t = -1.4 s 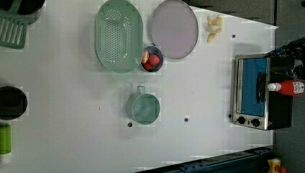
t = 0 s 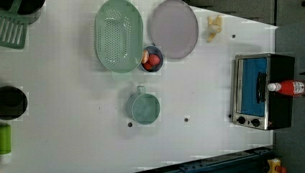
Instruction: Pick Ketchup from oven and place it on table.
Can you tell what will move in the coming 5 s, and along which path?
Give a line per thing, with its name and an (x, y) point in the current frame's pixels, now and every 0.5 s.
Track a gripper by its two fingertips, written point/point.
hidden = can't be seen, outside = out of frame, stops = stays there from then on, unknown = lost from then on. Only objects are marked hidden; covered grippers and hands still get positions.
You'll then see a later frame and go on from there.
red ketchup bottle: (291, 88) (290, 87) (290, 87) (294, 82) (299, 78) (292, 73) (242, 68) (214, 86) (204, 88) (195, 83) (195, 84)
black robot gripper: (301, 73)/(304, 101) (296, 76)/(299, 102) (293, 79)/(294, 102) outside outside outside (245, 50)/(255, 69) (216, 73)/(225, 87) (206, 76)/(215, 90) (206, 67)/(216, 84) (239, 54)/(251, 73)

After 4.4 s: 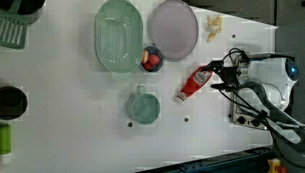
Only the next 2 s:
black robot gripper: (201, 70)/(211, 86) (227, 58)/(240, 76) (287, 38)/(295, 63) (278, 45)/(287, 69) (276, 43)/(286, 66)

